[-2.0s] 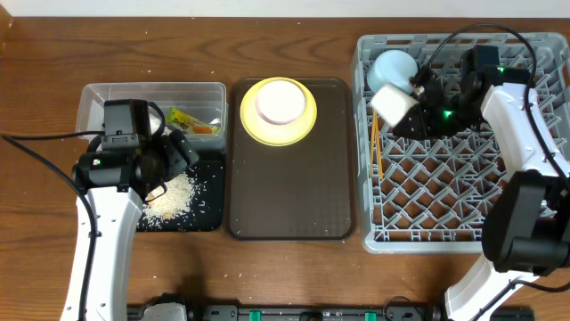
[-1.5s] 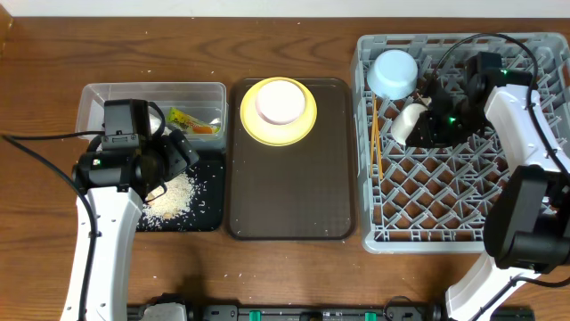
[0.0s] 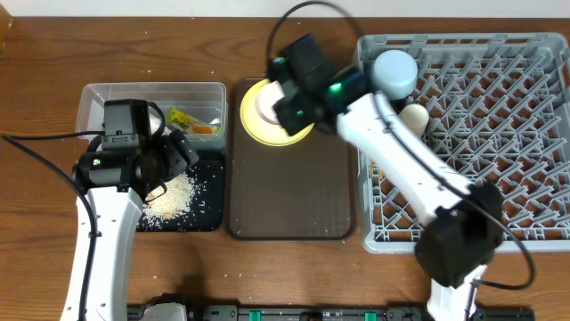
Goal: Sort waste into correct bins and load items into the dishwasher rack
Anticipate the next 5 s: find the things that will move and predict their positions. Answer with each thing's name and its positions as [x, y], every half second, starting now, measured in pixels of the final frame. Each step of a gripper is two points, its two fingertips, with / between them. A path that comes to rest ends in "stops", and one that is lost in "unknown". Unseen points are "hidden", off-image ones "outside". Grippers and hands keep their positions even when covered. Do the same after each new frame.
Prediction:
robot's right gripper: [281, 116]/[289, 112] [262, 128]/[276, 116] [265, 133]/[275, 124] [268, 132]/[274, 126] [269, 130]/[274, 125] [267, 130]/[276, 121] [270, 128]/[274, 124] stops

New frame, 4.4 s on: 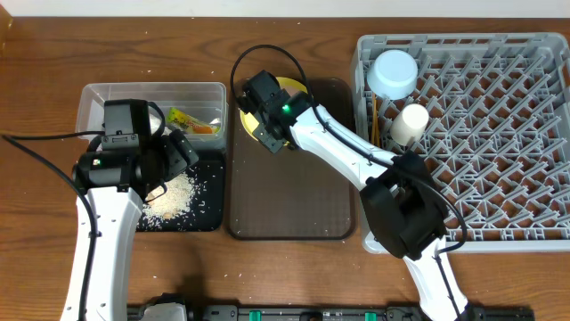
pink bowl: [280, 102] [280, 102] [280, 102] [281, 103] [281, 105] hidden [395, 116] [403, 137] [411, 157] [416, 162] [414, 164]
robot's right gripper: [273, 131]/[276, 128] [273, 132]/[276, 128] [274, 130]/[278, 126] [275, 131]/[279, 127] [278, 131]/[278, 131] [271, 103]/[271, 103] [388, 127]/[388, 127] [408, 147]/[408, 147] [416, 160]/[416, 160] [425, 156]/[425, 156] [423, 160]/[423, 160]

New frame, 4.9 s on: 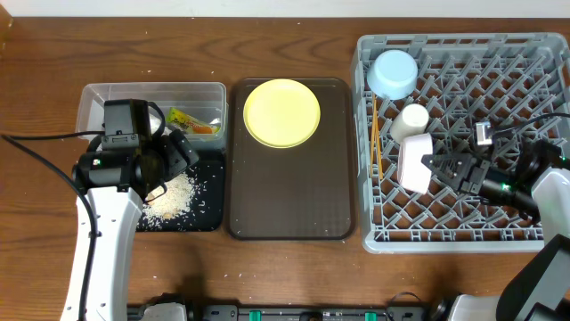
pink bowl: [415, 163] [410, 165] [410, 169] [419, 178] [419, 184] [419, 183] [419, 182] [419, 181] [421, 178] [426, 174] [426, 174]
robot's right gripper: [423, 158]/[423, 158] [416, 161]/[416, 161] [414, 165]/[414, 165] [442, 179]/[444, 182] [460, 167]/[466, 178] [467, 169]/[474, 174] [424, 190]/[424, 190] [430, 205]/[430, 205] [429, 195]/[429, 195] [438, 177]/[443, 178] [348, 118]/[381, 121]

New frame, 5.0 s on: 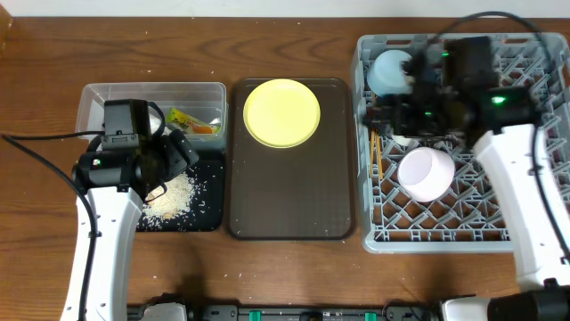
yellow plate: [281, 113] [281, 113] [281, 113] [281, 113] [281, 113] [281, 113] [281, 113] [273, 128] [268, 140] [267, 142] [266, 149]
robot's right gripper: [348, 118]/[381, 121] [272, 145]/[304, 132] [289, 140]/[323, 133] [327, 92]/[357, 92] [316, 89]/[340, 86] [316, 93]/[325, 90] [304, 102]/[318, 97] [302, 117]/[306, 115] [294, 131]/[306, 125] [276, 148]/[310, 132] [300, 139]/[300, 139]

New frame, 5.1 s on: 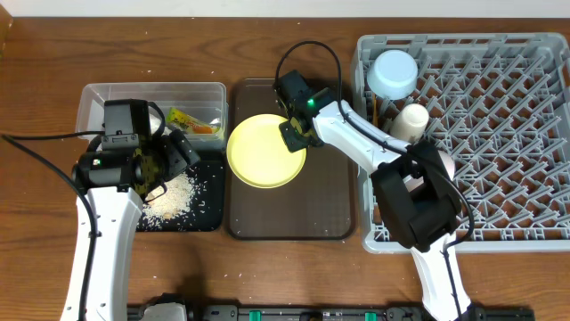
yellow plate: [266, 151] [315, 135] [453, 72] [471, 77] [459, 99] [454, 104] [459, 105] [460, 105] [460, 105] [460, 105] hidden
robot's right gripper: [300, 140]/[300, 140] [341, 95]/[341, 95] [501, 43]/[501, 43] [511, 76]/[511, 76] [487, 92]/[487, 92] [455, 91]/[468, 89] [442, 78]/[481, 71] [341, 93]/[385, 77] [323, 101]/[365, 83] [323, 101]/[364, 83] [342, 95]/[391, 74]

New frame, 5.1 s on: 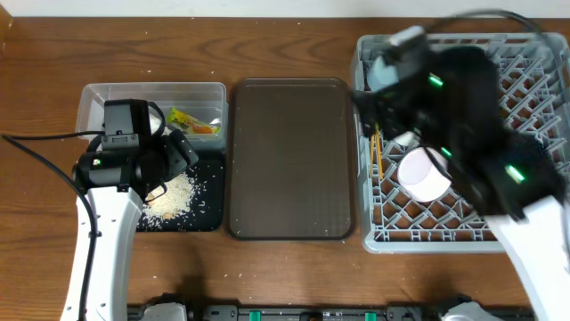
robot's right gripper: [352, 93]/[405, 70] [407, 120]/[476, 90] [516, 186]/outside [515, 219]/outside [475, 170]/[541, 168] [443, 171]/[498, 167] [426, 174]/[475, 172] [417, 182]/[464, 181] stops

